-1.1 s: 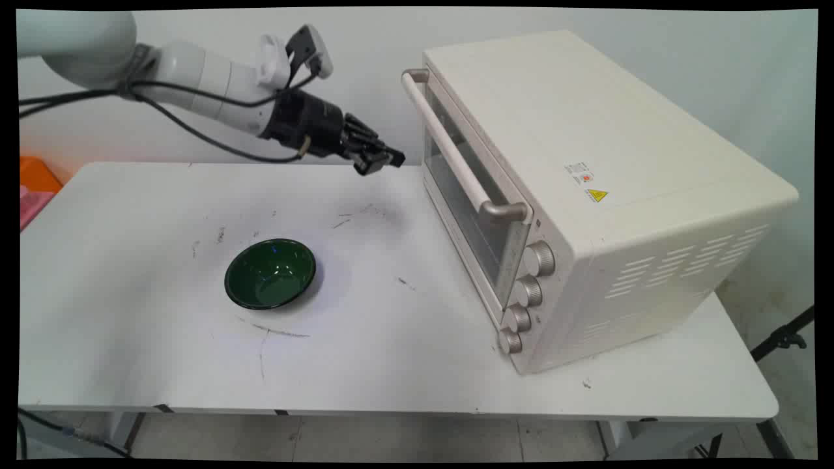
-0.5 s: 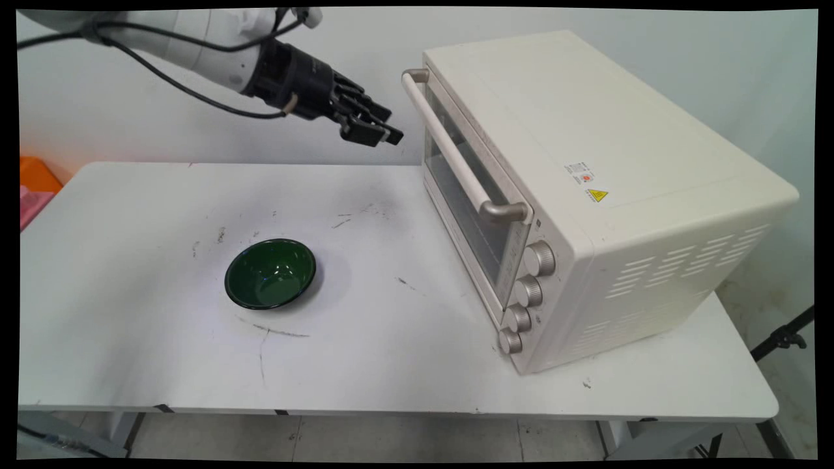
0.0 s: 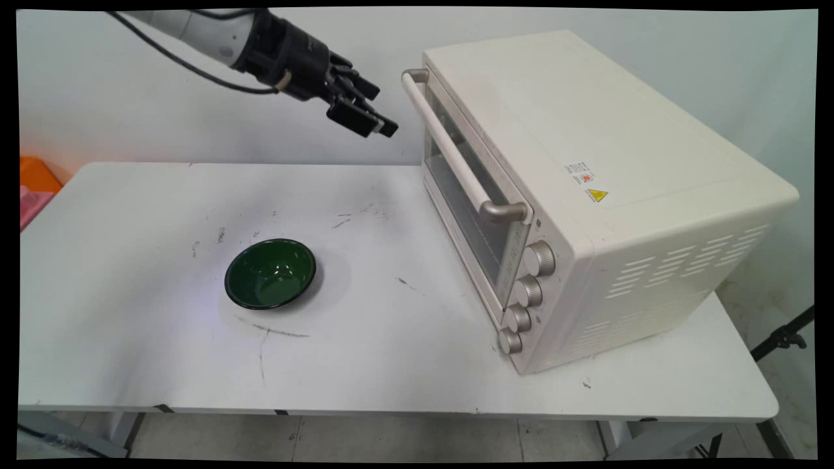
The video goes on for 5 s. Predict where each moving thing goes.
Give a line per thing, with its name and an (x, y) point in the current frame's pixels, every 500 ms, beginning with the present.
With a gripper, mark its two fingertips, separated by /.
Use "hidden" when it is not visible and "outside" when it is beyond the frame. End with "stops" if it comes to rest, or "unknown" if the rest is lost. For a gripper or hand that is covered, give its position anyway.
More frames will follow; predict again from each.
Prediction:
glass oven door with handle: (467, 185) (467, 185) (467, 185) (467, 185) (467, 185) (466, 185) (466, 185) (461, 187) (450, 190) (436, 196) (423, 204)
black robot gripper: (395, 130)/(377, 94) (411, 114)/(391, 75) (440, 104)/(418, 65) (447, 110)/(437, 85) (455, 116)/(456, 104) (456, 122)/(462, 116) (452, 128)/(459, 122) (441, 136)/(448, 129) (421, 146)/(427, 138) (403, 165)/(408, 156) (385, 188)/(389, 178)

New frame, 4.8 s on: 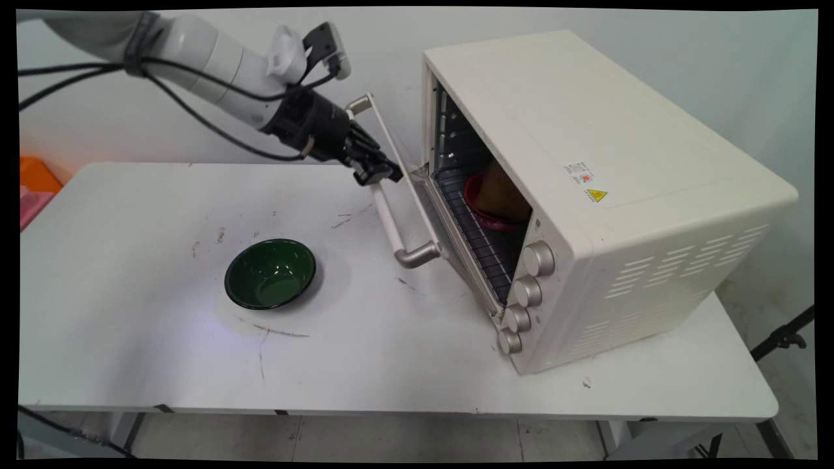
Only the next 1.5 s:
glass oven door with handle: (427, 201) (416, 209) (410, 215) (404, 223)
black robot gripper: (394, 180)/(397, 171) (373, 199)/(375, 189) (358, 209)/(360, 198) (344, 216)/(346, 206)

